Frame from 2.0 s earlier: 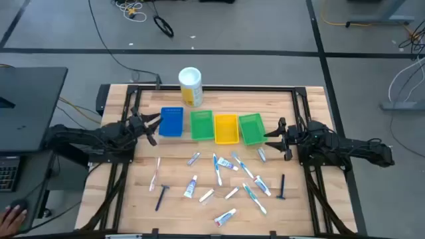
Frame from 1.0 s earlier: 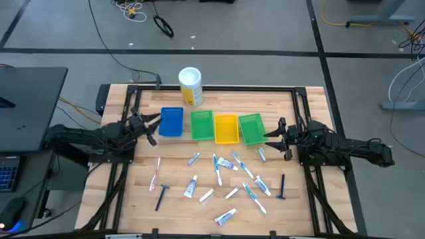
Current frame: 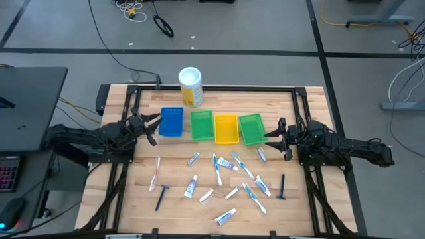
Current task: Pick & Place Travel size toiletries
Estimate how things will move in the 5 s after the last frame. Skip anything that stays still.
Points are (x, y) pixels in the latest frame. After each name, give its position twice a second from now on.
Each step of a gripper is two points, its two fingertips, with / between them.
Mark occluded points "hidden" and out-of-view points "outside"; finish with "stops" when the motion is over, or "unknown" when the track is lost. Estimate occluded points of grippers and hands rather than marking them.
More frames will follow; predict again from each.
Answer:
robot's left gripper: (161, 114)/(163, 118) (161, 114)/(163, 118) (161, 114)/(163, 118) (161, 114)/(163, 118) (161, 114)/(163, 118) (161, 114)/(163, 118) (164, 120)/(166, 124) (166, 124)/(167, 128) (166, 124)/(167, 128) (167, 120)/(169, 125) (173, 115)/(176, 121)
robot's right gripper: (265, 143)/(264, 136) (265, 143)/(264, 136) (265, 143)/(264, 136) (265, 143)/(264, 136) (265, 143)/(264, 136) (265, 143)/(264, 136) (266, 140)/(265, 134) (266, 140)/(265, 133) (266, 128)/(267, 122) (267, 116)/(270, 111) (255, 119)/(256, 112)

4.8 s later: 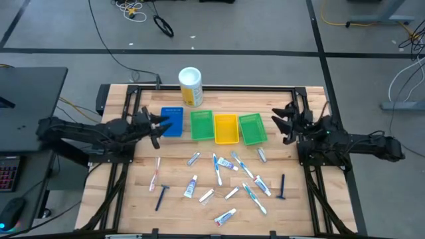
pink toothbrush: (155, 174) (155, 174) (155, 174) (155, 174) (155, 174) (153, 174) (157, 171) (162, 154) (168, 137) (174, 121) (172, 122)
robot's left gripper: (171, 117)/(173, 123) (177, 124)/(180, 130) (161, 146)/(166, 149) (154, 159)/(160, 163) (154, 164)/(161, 167) (156, 164)/(158, 165) (162, 162)/(163, 163) (176, 131)/(176, 131) (177, 105)/(178, 106) (176, 114)/(177, 115) (175, 114)/(176, 115)
robot's right gripper: (269, 116)/(270, 109) (240, 128)/(241, 121) (238, 118)/(241, 111) (239, 110)/(242, 103) stops

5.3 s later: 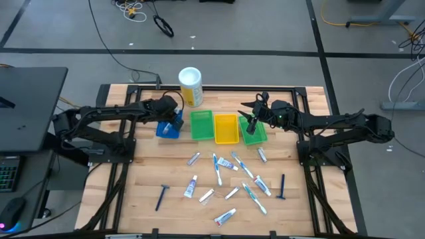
light blue and white toothbrush: (242, 165) (242, 165) (242, 165) (242, 165) (243, 165) (243, 165) (243, 165) (235, 160) (220, 152) (205, 145) (202, 143)
robot's left gripper: (176, 114)/(177, 115) (174, 116)/(177, 119) (177, 113)/(181, 117) (188, 108)/(191, 114) (188, 109)/(191, 115) (188, 109)/(191, 115) (188, 110)/(191, 115) (192, 113)/(194, 118) (201, 123)/(202, 128) (205, 137)/(206, 140) (205, 137)/(206, 141)
robot's right gripper: (238, 111)/(241, 104) (238, 111)/(241, 104) (237, 115)/(240, 108) (233, 142)/(234, 135) (243, 165)/(245, 159) (242, 170)/(244, 164) (244, 166)/(245, 164) (242, 161)/(242, 160) (226, 146)/(226, 145) (209, 138)/(208, 137) (210, 135)/(210, 135)

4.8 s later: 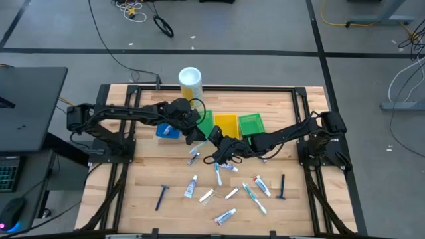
light blue and white toothbrush: (203, 143) (202, 142) (201, 141) (198, 136) (189, 121) (182, 117) (177, 119) (174, 120) stops
robot's left gripper: (205, 137)/(206, 140) (205, 137)/(206, 140) (205, 138)/(205, 140) (203, 136)/(204, 137) (198, 125)/(198, 126) (182, 118)/(183, 120) (176, 115)/(177, 116) (172, 117)/(174, 119) (172, 115)/(176, 119) (177, 112)/(181, 117) (178, 114)/(182, 119)
robot's right gripper: (210, 139)/(209, 138) (207, 136)/(206, 136) (207, 136)/(206, 136) (208, 137)/(207, 134) (219, 133)/(219, 129) (226, 129)/(226, 124) (223, 129)/(223, 124) (222, 129)/(223, 124) (221, 124)/(222, 120) (220, 140)/(220, 135) (218, 155)/(219, 147)

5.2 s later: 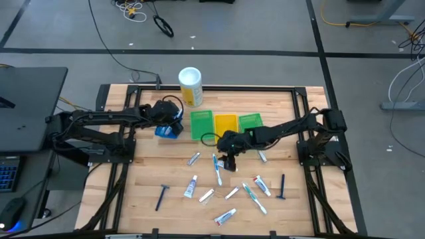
blue and white toothbrush: (217, 169) (217, 169) (216, 169) (216, 170) (216, 170) (217, 169) (220, 168) (222, 166) (224, 165) (226, 135) (224, 129)
robot's left gripper: (178, 114)/(182, 119) (178, 114)/(182, 119) (178, 114)/(181, 119) (178, 114)/(181, 119) (178, 114)/(181, 119) (178, 114)/(182, 118) (178, 113)/(182, 118) (178, 113)/(182, 118) (178, 113)/(182, 118) (181, 116)/(185, 120) (198, 120)/(199, 126)
robot's right gripper: (219, 160)/(219, 152) (216, 165)/(218, 158) (217, 166)/(218, 159) (218, 164)/(220, 156) (215, 167)/(220, 162) (210, 166)/(215, 161) (213, 166)/(218, 160) (216, 163)/(218, 161) (214, 160)/(215, 160) (225, 128)/(226, 127) (221, 124)/(222, 123)

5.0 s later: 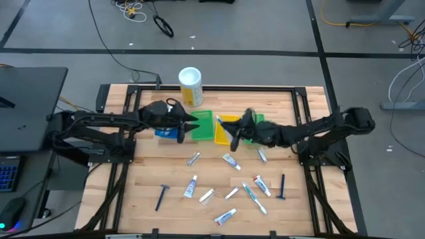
blue and white toothbrush: (224, 129) (216, 126) (207, 125) (204, 124) (204, 124) (204, 123) (202, 121) (191, 116) (170, 118) stops
robot's left gripper: (198, 120)/(199, 126) (202, 119)/(202, 126) (202, 120)/(202, 127) (202, 117)/(203, 127) (210, 117)/(210, 127) (210, 122)/(210, 124) (209, 123)/(209, 124) (195, 116)/(195, 116) (171, 120)/(172, 120) (169, 121)/(171, 122) (169, 116)/(173, 119)
robot's right gripper: (221, 124)/(222, 123) (214, 121)/(214, 120) (203, 121)/(203, 120) (202, 120)/(202, 119) (202, 120)/(202, 119) (203, 119)/(203, 118) (202, 123)/(203, 119) (209, 126)/(212, 119) (211, 126)/(213, 120) (211, 127)/(214, 120) (212, 131)/(214, 125)

